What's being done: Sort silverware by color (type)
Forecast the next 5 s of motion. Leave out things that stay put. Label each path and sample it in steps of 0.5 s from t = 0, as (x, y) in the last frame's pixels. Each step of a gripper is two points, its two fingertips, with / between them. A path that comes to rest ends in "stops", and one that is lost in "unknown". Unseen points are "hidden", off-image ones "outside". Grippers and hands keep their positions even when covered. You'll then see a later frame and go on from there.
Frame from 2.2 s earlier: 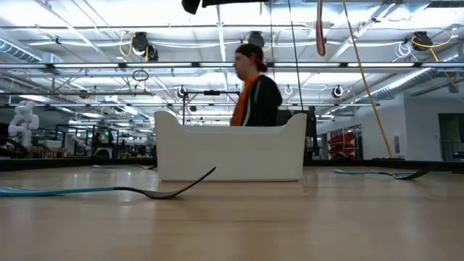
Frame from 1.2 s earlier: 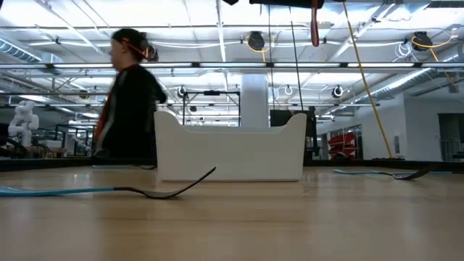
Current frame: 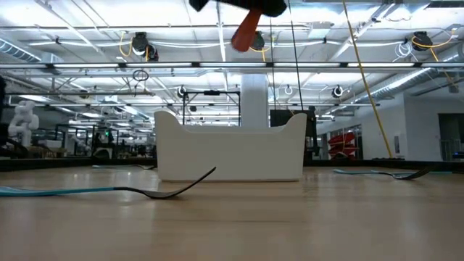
orange-handled fork: (255, 13) (253, 23) (250, 33) (249, 35) (251, 38) (257, 32) (263, 33) (268, 36) (268, 38) (260, 40) (254, 42)
robot's left gripper: (281, 12)/(281, 12) (281, 26)/(281, 26) (273, 34)/(273, 34) (272, 35)/(272, 35) (276, 40)/(276, 39) (272, 38)/(282, 29) outside (271, 26)/(292, 32) (270, 37)/(284, 42) (265, 36)/(278, 42) (263, 36)/(276, 43)

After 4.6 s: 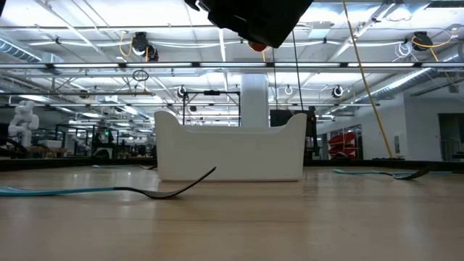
orange-handled fork: (259, 40) (253, 42) hidden hidden hidden (228, 62) (219, 100) (223, 82) (224, 71) (232, 85) (235, 108)
robot's left gripper: (265, 37)/(278, 43) (262, 36)/(274, 43) (262, 40)/(267, 44) (261, 42)/(266, 46) (259, 40)/(264, 43) (214, 75)/(216, 76) (211, 84)/(212, 84) (215, 58)/(215, 58) (209, 49)/(210, 49) (217, 65)/(218, 65) (221, 88)/(223, 89)

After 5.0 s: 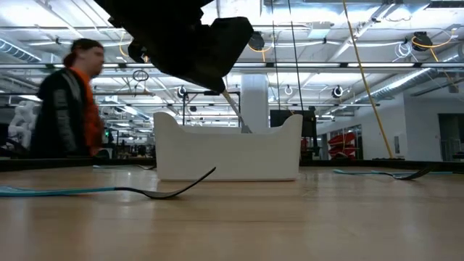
blue-handled fork: (103, 189) (103, 189) (103, 189) (103, 189) (103, 189) (103, 189) (103, 189) (103, 189) (102, 189) (102, 189) (112, 176)
robot's left gripper: (221, 88)/(223, 89) (209, 100)/(219, 104) (193, 70)/(200, 74) (121, 58)/(117, 59) (107, 99)/(97, 106) (105, 161)/(82, 173) (142, 161)/(133, 167) (136, 176)/(126, 183) (127, 199)/(117, 204) (120, 204)/(120, 204) (140, 185)/(139, 185)

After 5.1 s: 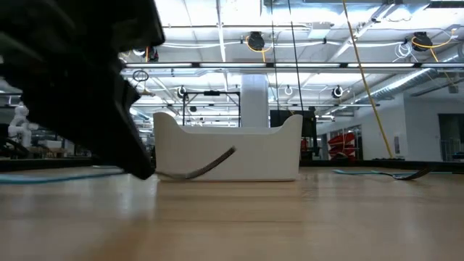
blue-handled fork: (115, 173) (168, 77) (160, 30) (170, 15) (205, 48) (234, 81) (239, 109) (240, 124) (238, 130) hidden hidden
robot's left gripper: (148, 172)/(148, 172) (198, 74)/(198, 74) outside (248, 11)/(248, 11) (247, 42)/(247, 42) (245, 79)/(245, 79) (247, 106)/(247, 106) (245, 121)/(245, 121) (242, 133)/(242, 133) (239, 141)/(239, 141) (235, 144)/(237, 143)
robot's right gripper: outside outside outside (395, 7)/(381, 11) (366, 55)/(359, 51) (348, 63)/(346, 57) stops

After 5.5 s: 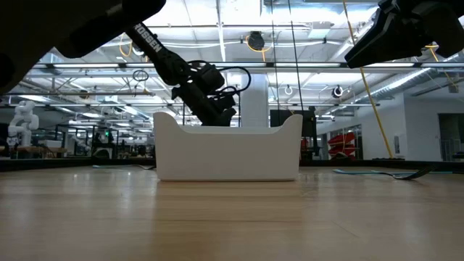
robot's left gripper: (235, 144)/(236, 144) (237, 144)/(238, 144) (239, 144)/(241, 143) (239, 144)/(240, 144) (238, 143)/(239, 142) (237, 127)/(238, 126) (213, 135)/(214, 135) (196, 97)/(197, 96) (206, 75)/(206, 73) (194, 82)/(195, 80) (193, 82)/(193, 80)
robot's right gripper: (348, 63)/(346, 58) (349, 65)/(347, 60) (351, 67)/(349, 63) (353, 66)/(351, 65) (356, 81)/(355, 78) (353, 84)/(353, 80) (358, 86)/(356, 83) (348, 79)/(348, 76) (343, 86)/(344, 82) (338, 104)/(341, 101) (369, 131)/(369, 132)

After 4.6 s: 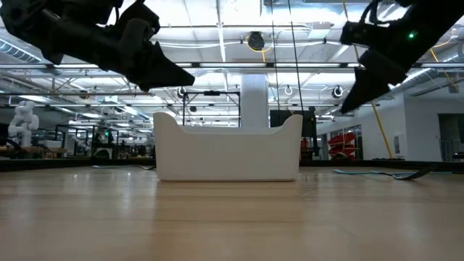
blue-handled fork: (386, 174) (386, 174) (386, 174) (385, 174) (371, 174) (367, 173) (364, 165) (361, 148) (345, 99) (317, 61) (286, 44)
robot's left gripper: (194, 81)/(195, 79) (192, 81)/(192, 80) (190, 86)/(190, 85) stops
robot's right gripper: (341, 109)/(344, 107) (372, 134)/(373, 135) (380, 159)/(381, 156) (382, 180)/(384, 176) (377, 179)/(377, 179) (372, 174)/(372, 174) (369, 165)/(369, 165) (368, 150)/(368, 150) (356, 103)/(356, 103) (317, 53)/(317, 53) (291, 49)/(291, 49)

